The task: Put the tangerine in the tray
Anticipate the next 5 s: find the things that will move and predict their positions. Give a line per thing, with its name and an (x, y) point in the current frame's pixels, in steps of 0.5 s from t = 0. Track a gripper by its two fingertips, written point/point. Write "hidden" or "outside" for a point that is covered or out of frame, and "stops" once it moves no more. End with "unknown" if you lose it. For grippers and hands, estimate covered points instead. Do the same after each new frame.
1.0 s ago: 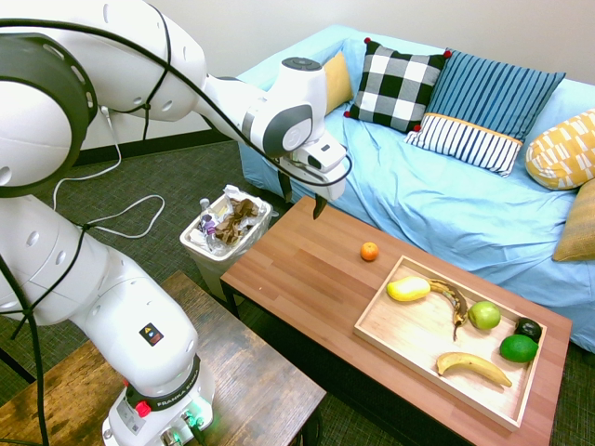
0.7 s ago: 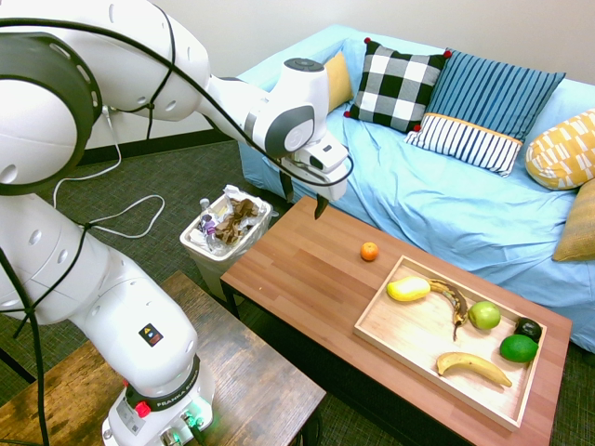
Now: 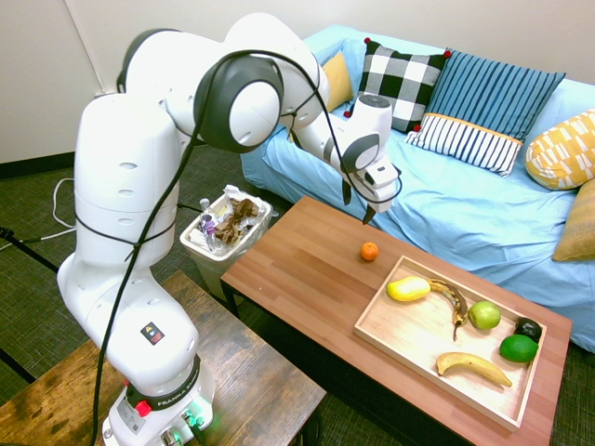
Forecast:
orange tangerine: (369, 251) (369, 251) (369, 251) (369, 250) (377, 248) (397, 251) (407, 283) (401, 305) (385, 321) stops
gripper: (366, 221)/(349, 203) (375, 245)/(362, 228) (376, 258)/(364, 240) (376, 261)/(364, 243) (374, 254)/(367, 243) (406, 259)/(402, 250) (418, 290)/(417, 280) (396, 319)/(398, 308) (385, 328)/(387, 317) (387, 328)/(389, 317) (394, 329)/(399, 307)

